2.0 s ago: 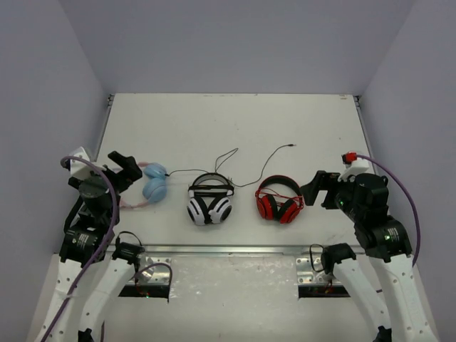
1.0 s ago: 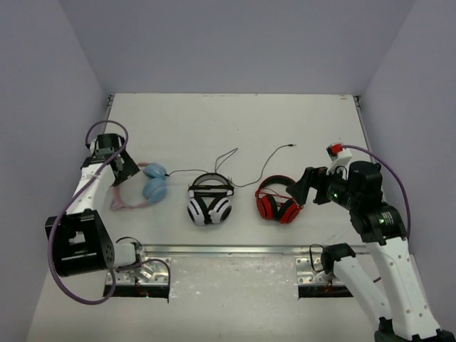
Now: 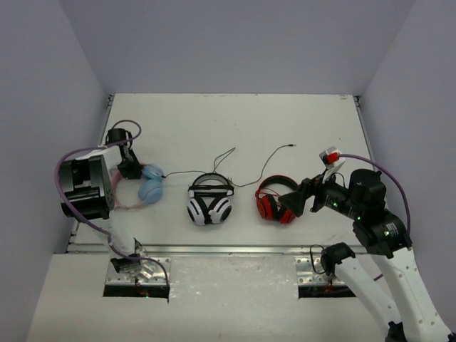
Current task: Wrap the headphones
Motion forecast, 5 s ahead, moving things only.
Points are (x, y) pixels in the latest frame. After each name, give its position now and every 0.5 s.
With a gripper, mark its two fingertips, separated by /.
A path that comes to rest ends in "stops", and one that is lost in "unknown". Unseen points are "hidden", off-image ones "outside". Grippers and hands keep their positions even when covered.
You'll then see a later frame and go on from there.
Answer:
pink and blue cat-ear headphones: (138, 186) (143, 181) (144, 180) (148, 175) (158, 158) (151, 128) (161, 129) (156, 122) (188, 135) (246, 186) (248, 179)
black headphone cable: (229, 165) (232, 165) (232, 165) (233, 162) (235, 154) (227, 143) (232, 147) (248, 149) (263, 143) (268, 160) (268, 161)
robot's left gripper: (140, 178)/(140, 178) (118, 174)/(136, 163) (115, 177)/(135, 170) (124, 176)/(127, 176) (136, 169)/(137, 168) (118, 134)/(119, 134) (124, 132)/(125, 132) (119, 122)/(120, 121) (159, 129)/(160, 129) (225, 164)/(225, 165) (228, 154)/(229, 155)
robot's right gripper: (279, 198)/(298, 186) (280, 200)/(300, 187) (279, 209)/(297, 192) (281, 212)/(300, 193) (270, 203)/(291, 187) (233, 188)/(248, 166) (221, 151)/(233, 138) (243, 143)/(243, 143) (268, 114)/(268, 114) (252, 115)/(252, 115) (252, 126)/(252, 126)

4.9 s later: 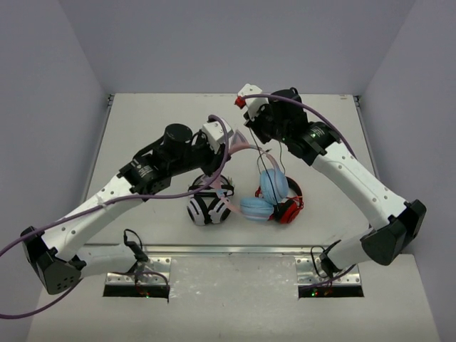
pink and blue cat-ear headphones: (250, 181) (241, 168) (235, 155) (215, 104) (202, 47) (188, 28) (192, 62) (211, 124) (233, 154) (234, 155) (220, 125)
black headphone cable: (269, 162) (266, 153) (254, 146) (224, 105) (211, 86) (204, 88) (213, 108) (228, 135) (247, 148) (245, 142) (233, 126)
robot's left gripper: (229, 156)/(230, 157) (212, 142)/(213, 144) (200, 119)/(201, 121) (172, 84)/(174, 84) (149, 51)/(150, 50) (136, 25)/(138, 24) (141, 59)/(143, 58) (180, 119)/(181, 119) (211, 139)/(212, 140) (206, 135)/(207, 135) (180, 106)/(181, 106)
robot's right gripper: (253, 125)/(253, 125) (247, 126)/(247, 126) (226, 129)/(227, 127) (207, 129)/(209, 126) (203, 155)/(203, 155) (208, 164)/(208, 164) (219, 162)/(219, 162) (224, 121)/(224, 121) (248, 101)/(248, 101) (265, 97)/(265, 97) (235, 121)/(235, 121)

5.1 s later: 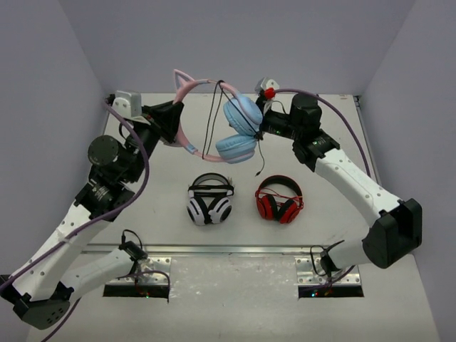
pink and blue cat-ear headphones: (217, 120) (185, 76) (191, 62) (206, 93) (230, 149) (235, 157) (235, 156) (238, 155) (243, 148) (249, 142) (259, 146)
black headphone cable: (231, 123) (193, 79) (198, 71) (208, 102) (230, 153) (240, 157) (242, 153) (244, 151) (249, 146) (254, 140) (261, 144)
robot's left gripper: (176, 101)/(177, 102) (140, 70)/(142, 70) (146, 66)/(148, 66) (165, 87)/(167, 87) (208, 130)/(209, 131) (223, 138)/(224, 139) (219, 130)/(219, 131) (222, 127)/(223, 128) (229, 116)/(230, 117) (243, 116)/(244, 117) (255, 125)/(255, 125)
robot's right gripper: (230, 123)/(230, 123) (209, 157)/(209, 157) (202, 175)/(202, 175) (202, 179)/(202, 179) (228, 150)/(228, 150) (252, 133)/(253, 133) (265, 130)/(267, 127) (268, 132)/(276, 124) (277, 135)/(299, 132) (321, 121)/(348, 130) (305, 162)/(329, 167)

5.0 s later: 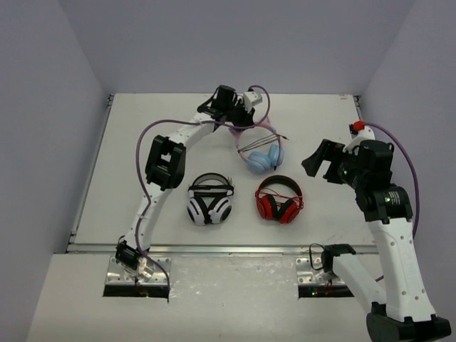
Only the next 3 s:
pink and blue cat-ear headphones: (259, 146) (271, 148) stops
black headphone cable: (261, 144) (275, 145) stops
robot's left gripper: (255, 125)/(255, 125) (267, 128)/(268, 129) (270, 119)/(275, 133) (229, 81)/(250, 88) (209, 137)/(230, 135) (125, 142)/(152, 130) (115, 169)/(145, 161)
robot's right gripper: (305, 162)/(329, 167) (295, 176)/(316, 178) (291, 182)/(311, 182) (290, 182)/(310, 182) (296, 186)/(317, 184) (314, 188)/(341, 188) (303, 190)/(328, 189)

